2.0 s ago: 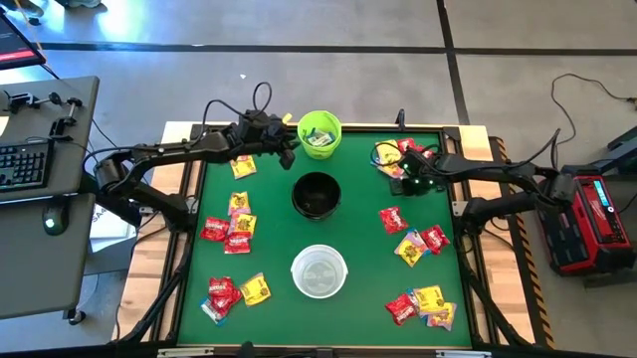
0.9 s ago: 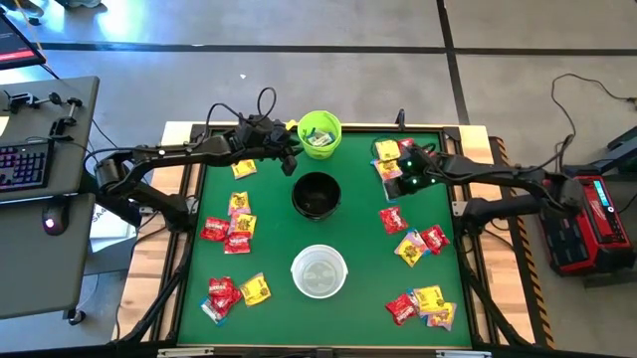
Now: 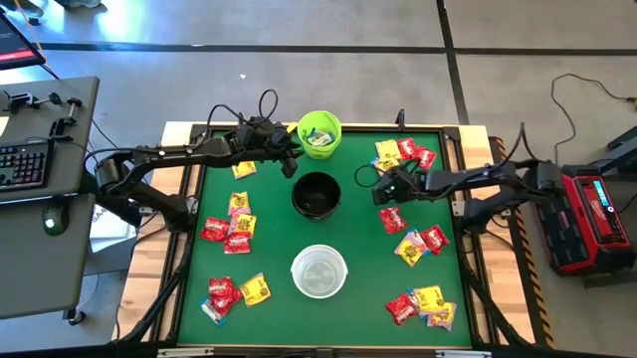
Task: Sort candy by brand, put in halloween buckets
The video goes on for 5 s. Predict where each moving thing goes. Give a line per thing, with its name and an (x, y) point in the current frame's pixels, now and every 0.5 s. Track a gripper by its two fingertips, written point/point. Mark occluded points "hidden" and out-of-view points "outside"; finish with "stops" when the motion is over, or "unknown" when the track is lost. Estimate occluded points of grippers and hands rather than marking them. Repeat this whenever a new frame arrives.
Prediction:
blue and white candy packet: (382, 190) (372, 191) (372, 190) (371, 189) (371, 188) (370, 188) (367, 187) (360, 181) (349, 153) (339, 126) (332, 124)
robot's right gripper: (376, 197)/(391, 195) (370, 198)/(379, 196) (369, 193)/(374, 180) (370, 193)/(370, 178) (369, 192)/(371, 181) (370, 195)/(372, 190) (367, 189)/(370, 187) (357, 181)/(359, 181) (338, 143)/(339, 146) (337, 116)/(339, 118) (322, 124)/(326, 125)

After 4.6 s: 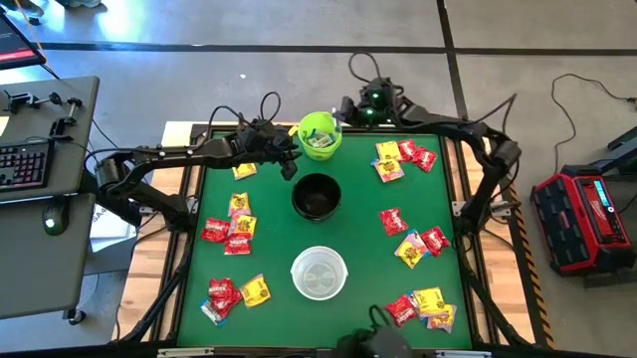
blue and white candy packet: (336, 120) (331, 125) (325, 130) (321, 134) (321, 138) stops
robot's left gripper: (299, 147)/(303, 153) (298, 147)/(302, 152) (298, 147)/(302, 152) (298, 147)/(302, 152) (298, 147)/(302, 153) (299, 148)/(302, 154) (299, 148)/(302, 154) (298, 146)/(302, 152) (292, 150)/(294, 154) (281, 198)/(281, 200) (278, 238)/(278, 238)
robot's right gripper: (333, 117)/(336, 120) (321, 124)/(325, 125) (322, 131)/(326, 131) (319, 134)/(327, 133) (324, 121)/(328, 120) (347, 124)/(347, 124) (341, 130)/(341, 130) (344, 123)/(344, 123) (357, 155)/(357, 155) (373, 176)/(373, 176) (384, 206)/(384, 204)

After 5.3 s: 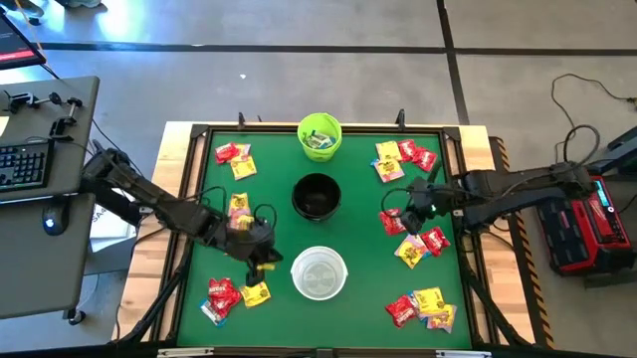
blue and white candy packet: (418, 243) (418, 244) (417, 245) (414, 243) (412, 241) (410, 240) (409, 240) (409, 240) (409, 241) (407, 243) (395, 229)
yellow and pink candy packet: (410, 250) (409, 253) (407, 257) (406, 256) (406, 256) (405, 256) (405, 256) (405, 256) (405, 256) (404, 258) (403, 261)
robot's left gripper: (283, 259)/(283, 260) (295, 262)/(295, 262) (297, 258)/(297, 258) (298, 255)/(298, 256) (298, 255)/(298, 256) (298, 255)/(298, 256) (299, 254)/(299, 255) (299, 253)/(299, 254) (299, 252)/(299, 253) (301, 247)/(302, 247) (304, 239)/(304, 240)
robot's right gripper: (402, 217)/(407, 211) (412, 232)/(420, 228) (407, 241)/(415, 237) (409, 235)/(409, 235) (406, 232)/(406, 232) (404, 232)/(404, 232) (391, 231)/(391, 231) (397, 237)/(404, 231) (398, 237)/(404, 231) (403, 238)/(404, 238) (394, 228)/(394, 228)

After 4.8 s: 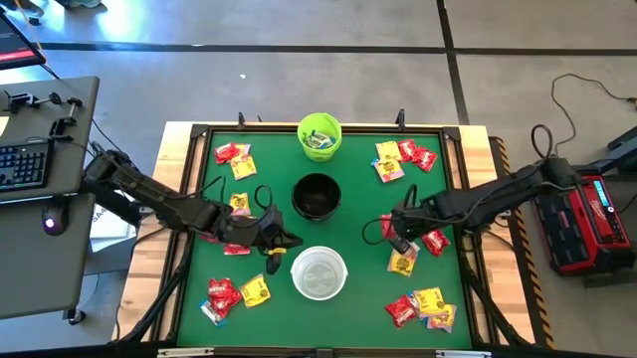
blue and white candy packet: (406, 244) (380, 208) (353, 172) (335, 150) (322, 139) hidden hidden hidden hidden hidden (320, 138)
robot's left gripper: (303, 242)/(303, 242) (306, 232)/(306, 232) (309, 212)/(309, 212) (311, 193)/(311, 193) (311, 183)/(311, 183) (309, 186)/(310, 186) (301, 197)/(301, 197) (275, 232)/(275, 232) (244, 275)/(244, 275) (211, 312)/(210, 312) (216, 310)/(210, 319)
robot's right gripper: (400, 234)/(400, 234) (369, 213)/(369, 213) (347, 157)/(347, 157) (329, 124)/(329, 124) (317, 121)/(317, 121) (319, 128)/(321, 127) (315, 126)/(321, 120) (308, 136)/(309, 136) (312, 168)/(312, 168) (355, 189)/(355, 189) (365, 189)/(365, 189)

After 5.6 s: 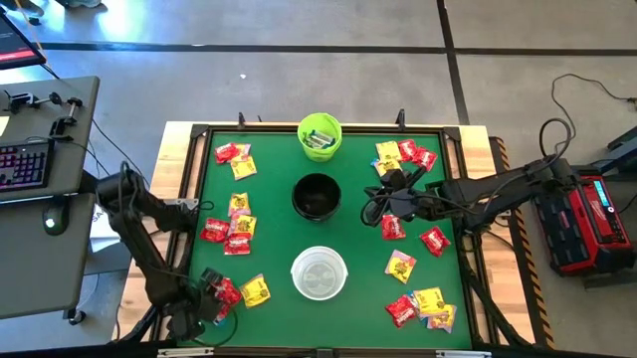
blue and white candy packet: (213, 311) (213, 311) (209, 314) (204, 317) (216, 310) (254, 241) (295, 157) (314, 121) (322, 125) (322, 133) (321, 135)
robot's left gripper: (209, 300)/(201, 311) (207, 298)/(201, 308) (197, 304)/(195, 308) (194, 308)/(194, 308) (204, 306)/(204, 306) (249, 249)/(249, 249) (284, 165)/(284, 165) (304, 120)/(304, 120) (311, 130)/(311, 130) (311, 134)/(311, 134) (310, 136)/(310, 136)
robot's right gripper: (365, 189)/(365, 189) (365, 189)/(365, 189) (365, 189)/(365, 189) (366, 187)/(366, 187) (366, 186)/(366, 186) (367, 181)/(367, 181) (367, 172)/(367, 172) (369, 165)/(369, 165) (372, 155)/(372, 155) (373, 146)/(373, 146) (373, 144)/(373, 144)

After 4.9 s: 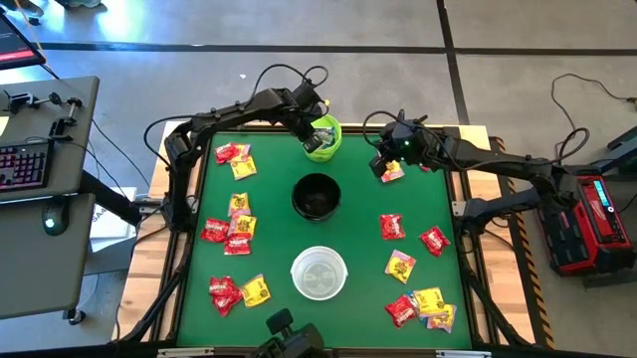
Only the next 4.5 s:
robot's left gripper: (311, 136)/(311, 136) (305, 136)/(305, 136) (304, 134)/(305, 135) (311, 125)/(314, 131) (311, 119)/(315, 126) (310, 138)/(315, 145) (327, 162)/(330, 171) (328, 165)/(330, 174) stops
robot's right gripper: (373, 143)/(373, 143) (371, 143)/(371, 143) (371, 142)/(371, 142) (369, 145)/(369, 145) (369, 147)/(369, 147) (363, 158)/(363, 158) (364, 185)/(367, 180) (394, 263)/(398, 255) (406, 297)/(412, 290) (407, 302)/(413, 294)

